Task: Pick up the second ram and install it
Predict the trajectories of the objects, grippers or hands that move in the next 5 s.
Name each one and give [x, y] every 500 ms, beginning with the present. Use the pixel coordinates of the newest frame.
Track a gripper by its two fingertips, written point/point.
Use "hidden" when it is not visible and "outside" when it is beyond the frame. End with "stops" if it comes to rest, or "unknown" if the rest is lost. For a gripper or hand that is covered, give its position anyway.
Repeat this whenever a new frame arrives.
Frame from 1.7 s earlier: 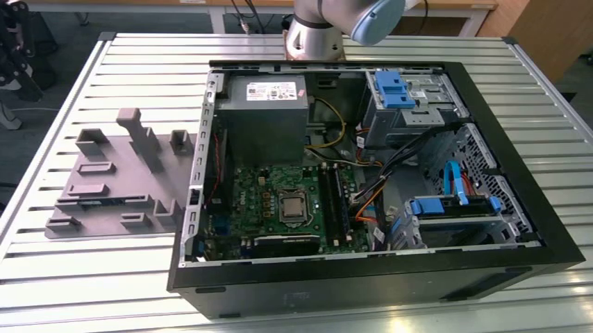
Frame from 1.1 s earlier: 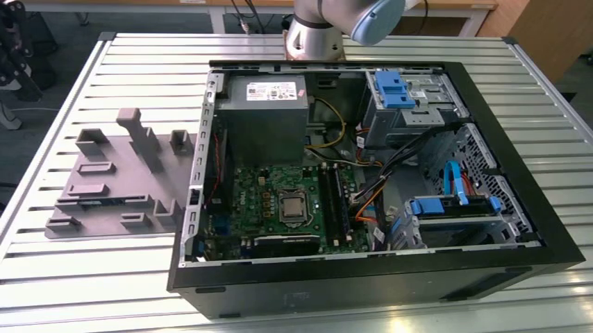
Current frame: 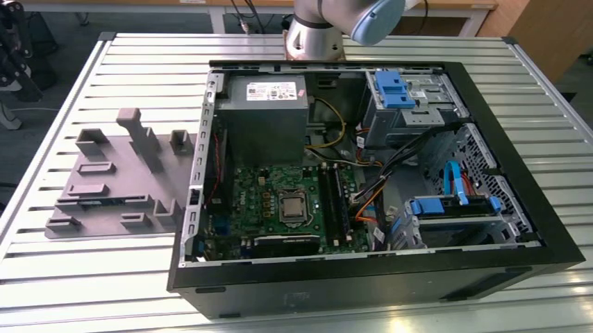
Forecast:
gripper: [39, 108]/[39, 108] [40, 109]/[40, 110] [43, 109]/[40, 113] [45, 112]/[42, 117] [49, 117]/[47, 121] [52, 120]/[49, 124] [54, 123]/[51, 127] [57, 125]/[53, 134] [61, 128]/[55, 140] [64, 131]/[56, 146] [68, 133]/[58, 153]

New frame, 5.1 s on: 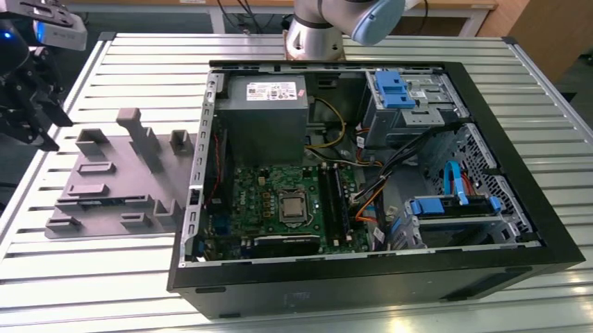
gripper: [69, 133]/[59, 154] [73, 137]/[61, 160] [75, 142]/[64, 165] [78, 146]/[68, 168] [81, 152]/[72, 170] [83, 156]/[75, 174] [85, 161]/[77, 179] [87, 165]/[79, 183] [89, 169]/[81, 187] stops

